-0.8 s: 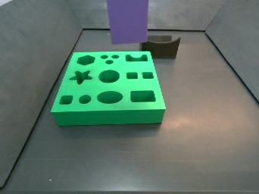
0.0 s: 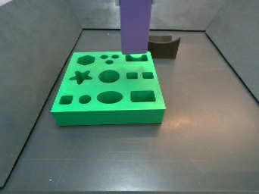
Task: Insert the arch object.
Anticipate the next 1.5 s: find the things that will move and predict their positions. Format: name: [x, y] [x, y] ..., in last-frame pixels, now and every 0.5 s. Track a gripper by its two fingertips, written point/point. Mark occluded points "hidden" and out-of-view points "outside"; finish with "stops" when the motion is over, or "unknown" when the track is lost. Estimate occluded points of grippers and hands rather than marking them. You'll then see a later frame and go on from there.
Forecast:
purple arch block: [136, 19] [134, 23] [138, 29] [141, 38]
gripper: [144, 2]/[126, 3] [141, 13]/[126, 14] [144, 20]/[129, 20] [150, 31]/[135, 31]

